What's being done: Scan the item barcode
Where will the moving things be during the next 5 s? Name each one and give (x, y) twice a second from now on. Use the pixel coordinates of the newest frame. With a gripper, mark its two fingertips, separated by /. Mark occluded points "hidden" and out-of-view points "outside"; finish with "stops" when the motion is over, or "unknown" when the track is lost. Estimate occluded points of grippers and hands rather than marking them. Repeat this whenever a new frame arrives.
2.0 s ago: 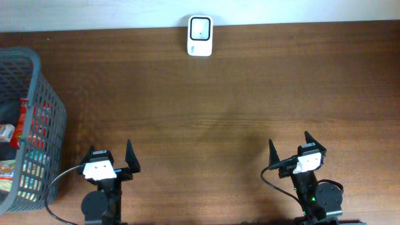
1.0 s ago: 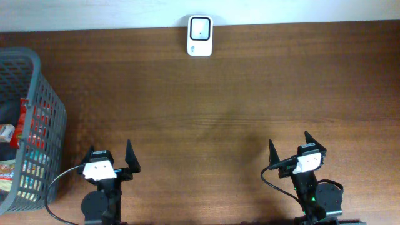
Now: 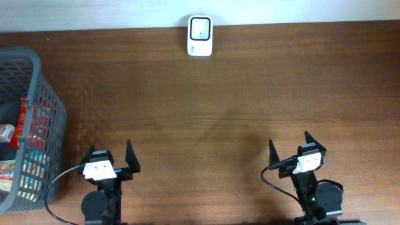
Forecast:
robot's left gripper: (93, 146)/(127, 141) (93, 146)/(127, 141) (93, 146)/(127, 141) (96, 141)/(131, 138) (77, 72)/(119, 73) (44, 32)/(90, 27) outside outside/(17, 103) outside/(19, 101) (15, 112)/(45, 108) (21, 111)/(46, 108)

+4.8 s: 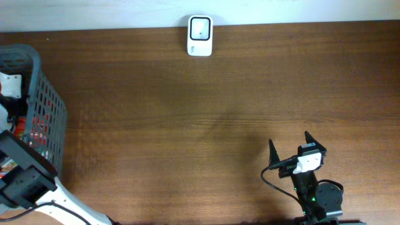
red snack bag: (29, 126) (29, 126) (23, 98) (18, 70) (112, 52) (167, 98) (191, 121) (195, 128) (197, 134) stops
small teal tissue pack: (38, 154) (39, 152) (41, 147) (43, 142) hidden (44, 140) stops
robot's left gripper: (16, 109)/(46, 106) (31, 115)/(48, 113) (35, 113)/(38, 113) outside (118, 36)/(122, 36) (178, 96)/(180, 96) (192, 115)/(212, 117) (106, 49)/(143, 42) outside outside/(7, 150) (6, 190)/(19, 159)

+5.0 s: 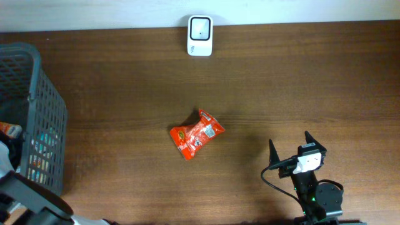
pale yellow snack bag: (16, 173) (12, 156) (7, 140) (3, 124) (84, 105) (151, 96) (159, 122) stops
small teal tissue pack: (44, 140) (44, 140) (44, 140) (44, 140) (44, 140) (44, 140) (44, 140) (44, 140) (44, 140) (41, 138) (33, 134)
robot's left gripper: (6, 190)/(19, 159) (12, 195)/(22, 170) (15, 182)/(15, 182) outside (53, 52)/(54, 52) (153, 103)/(153, 103) (148, 114)/(177, 113) (28, 41)/(66, 18) outside/(9, 90) (26, 152)/(42, 124) (39, 158)/(51, 139)

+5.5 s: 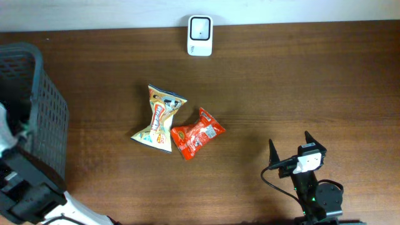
small teal tissue pack: (25, 130) (78, 104) (118, 95) (134, 119) stops
robot's left gripper: (21, 132)/(25, 127) (30, 60)/(35, 56) (119, 98)/(124, 97) (115, 111)/(139, 106) (10, 54)/(46, 32) outside outside/(5, 106) outside/(6, 121) (6, 151)/(22, 131) (9, 148)/(21, 134) outside/(16, 122)

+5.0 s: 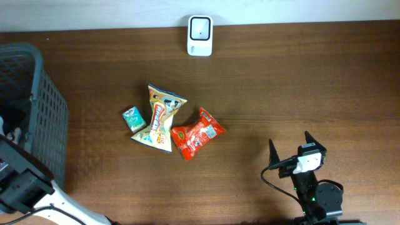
small orange tissue pack: (11, 134) (19, 100) (26, 49) (123, 73) (222, 112) (233, 140) (236, 146) (236, 146) (236, 146) (236, 147) (253, 135)
robot's left gripper: outside/(16, 122) (10, 136)/(13, 132) (13, 57)/(17, 54) (162, 95)/(166, 95) (225, 116)/(235, 120) (201, 94)/(228, 102) (118, 53)/(149, 49) (101, 52)/(136, 52) stops
robot's right gripper: (271, 140)/(303, 132) (271, 140)/(303, 132) (271, 140)/(304, 132) (271, 140)/(303, 132) (271, 140)/(303, 132) (271, 140)/(304, 132) (261, 145)/(291, 132) (249, 120)/(274, 110) (219, 145)/(233, 138) (212, 165)/(223, 156) (234, 133)/(249, 129)

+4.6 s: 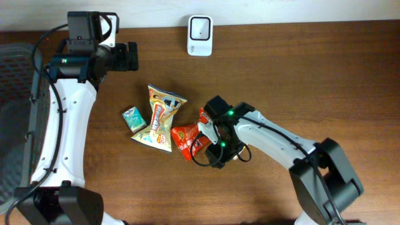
small orange tissue pack: (236, 148) (257, 132) (257, 132) (257, 132) (255, 133) (253, 133) (252, 133) (244, 125) (237, 103) (241, 79) (243, 66)
robot's right gripper: (214, 166)/(224, 157) (243, 122)/(259, 121) (247, 126)/(260, 121) (256, 128)/(261, 124) (258, 125)/(258, 125) (249, 124)/(264, 120) (252, 134)/(258, 131) (249, 130)/(249, 130) (244, 99)/(244, 99) (246, 85)/(246, 85) (251, 38)/(251, 38)

